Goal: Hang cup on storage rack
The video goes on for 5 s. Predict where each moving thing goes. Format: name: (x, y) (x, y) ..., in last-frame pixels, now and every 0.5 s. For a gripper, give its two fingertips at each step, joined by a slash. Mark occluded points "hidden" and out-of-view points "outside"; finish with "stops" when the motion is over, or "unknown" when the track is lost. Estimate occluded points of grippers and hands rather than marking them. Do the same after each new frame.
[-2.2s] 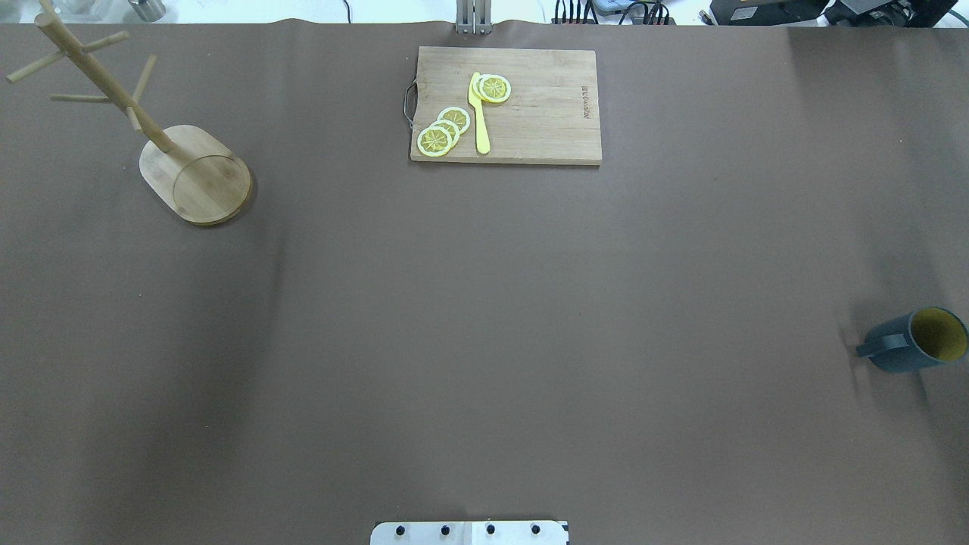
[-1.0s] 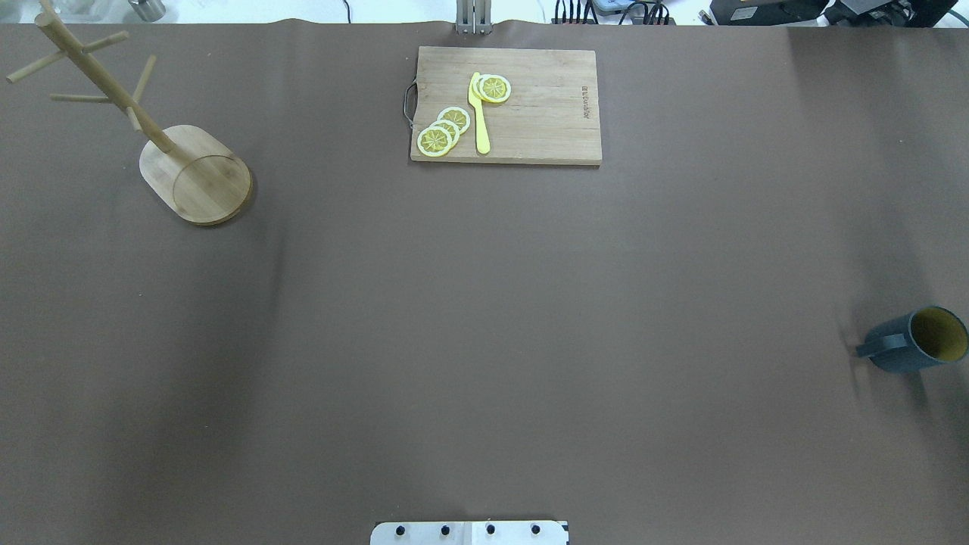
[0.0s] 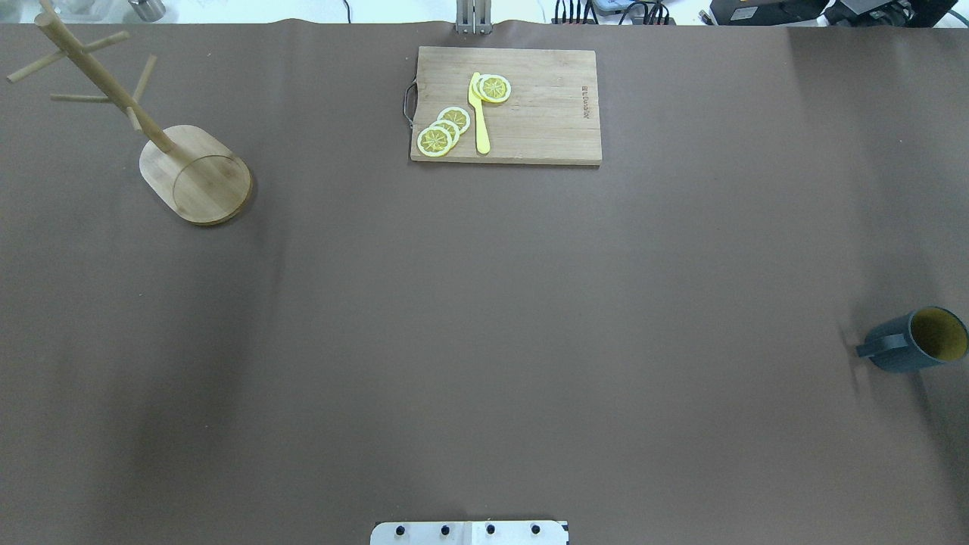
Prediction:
blue mug with yellow interior: (916, 339) (916, 339) (916, 339) (916, 339) (915, 337) (910, 323) (905, 308) (788, 262) (671, 216) (565, 218) (481, 255)
robot's right gripper: outside outside (954, 319)/outside (936, 335)/outside (922, 337)/(967, 317) (934, 328)/(938, 326) (929, 296)/(931, 295) (866, 206)/(869, 206) (716, 181)/(719, 181) (583, 224)/(585, 225) (501, 266)/(503, 267)

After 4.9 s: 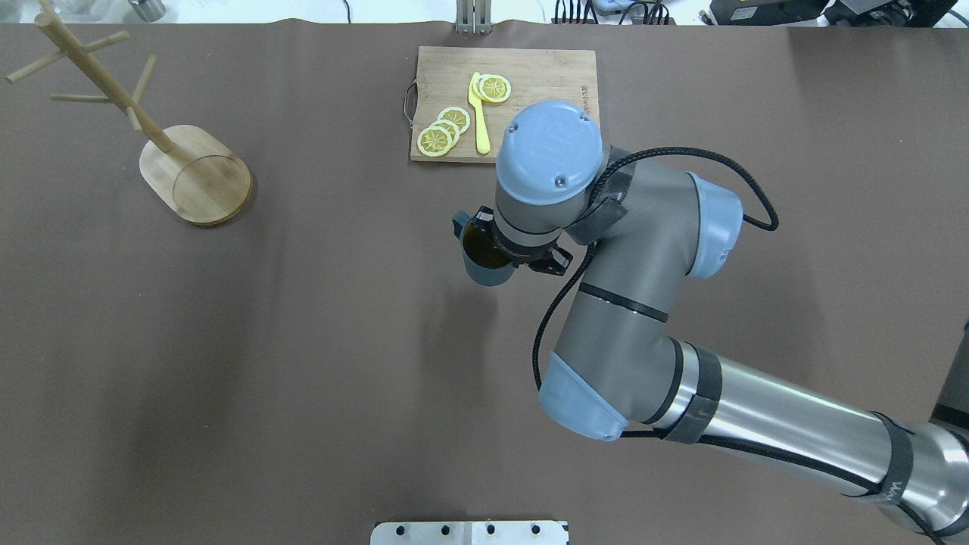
blue mug with yellow interior: (486, 250) (458, 278) (462, 285) stops
robot's left gripper: outside outside outside outside outside outside outside (101, 171)/(133, 209) (252, 213)/(284, 251) (351, 238)/(380, 276) (399, 242)/(424, 276)
robot's right gripper: (512, 259)/(514, 260) (480, 284)/(482, 285) (465, 281)/(492, 294) (457, 240)/(517, 264) (577, 185)/(640, 200) (751, 162)/(816, 162) (948, 172)/outside outside outside stops

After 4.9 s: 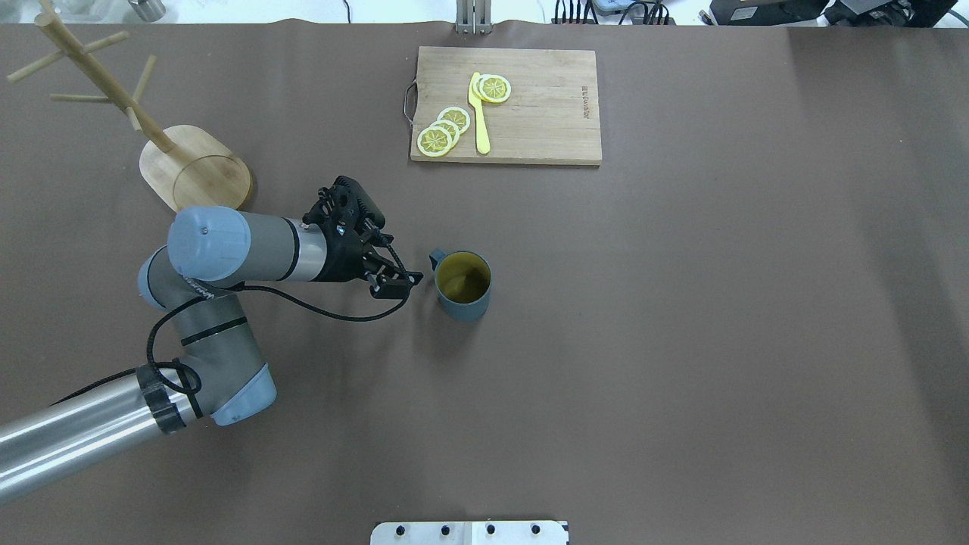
blue mug with yellow interior: (462, 285) (463, 285) (470, 290) (472, 291) (468, 288) (464, 283) (451, 244) (438, 198) (428, 155) (411, 102) (387, 55)
robot's left gripper: (391, 242)/(417, 277) (412, 243)/(437, 274) (422, 252)/(444, 281) (431, 260)/(448, 283) (440, 273)/(442, 276) (441, 271)/(443, 272) (427, 234)/(428, 236) (414, 205)/(416, 206) (410, 179)/(412, 178) (408, 143)/(409, 141) (402, 112)/(402, 110)

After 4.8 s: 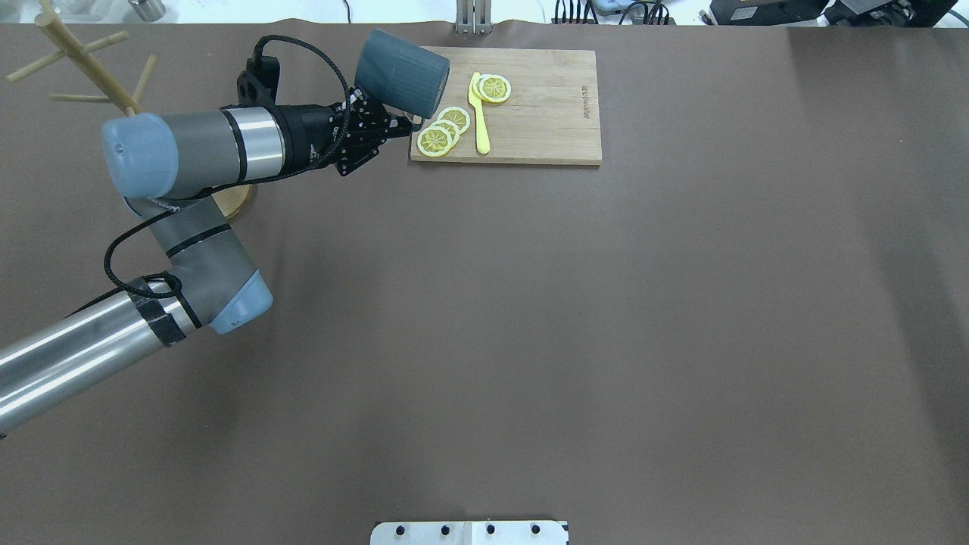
blue mug with yellow interior: (401, 74) (371, 34) (308, 22) (250, 15) (198, 18) (174, 24) (152, 30) (130, 36) (129, 36) stops
robot's left gripper: (406, 128)/(407, 125) (394, 92)/(394, 89) (351, 48)/(349, 45) (293, 59)/(292, 56) (247, 59)/(245, 56) (211, 58)/(209, 55) (189, 72)/(187, 69) (178, 76)/(176, 73) (177, 76)/(175, 73) (178, 77)/(175, 73) (186, 101)/(153, 56)

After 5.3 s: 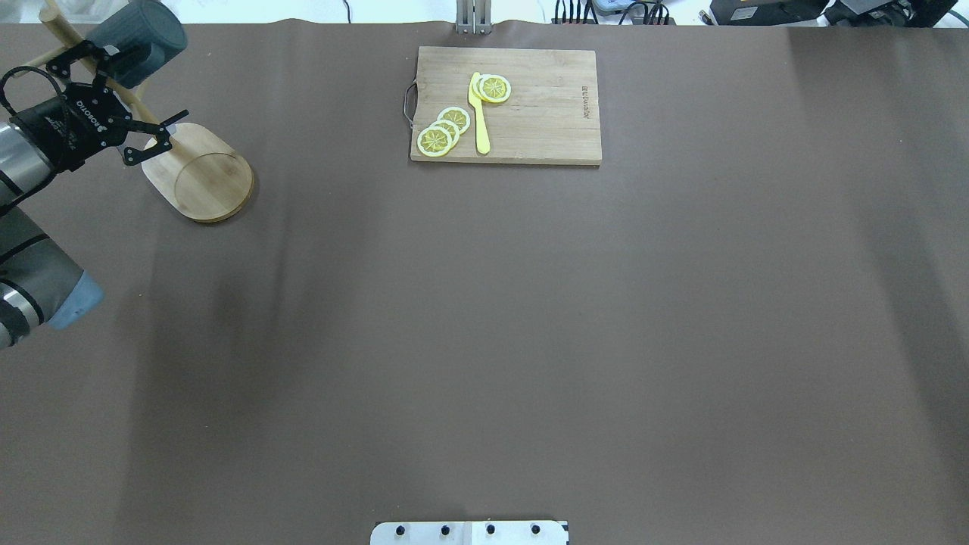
robot's left gripper: (186, 110)/(142, 51) (185, 108)/(139, 47) (182, 107)/(135, 46) (172, 105)/(121, 41) (147, 105)/(85, 34) (155, 123)/(99, 56) (151, 139)/(111, 91) (129, 139)/(123, 133) (109, 137)/(131, 161) (58, 118)/(99, 157) outside/(39, 157)

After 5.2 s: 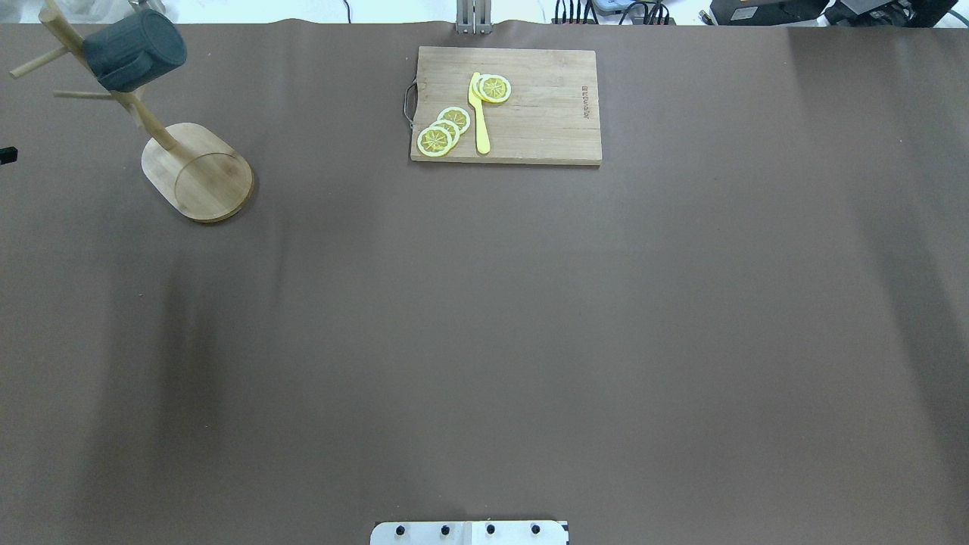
robot's left gripper: outside/(13, 153) outside outside outside outside outside outside outside outside stops

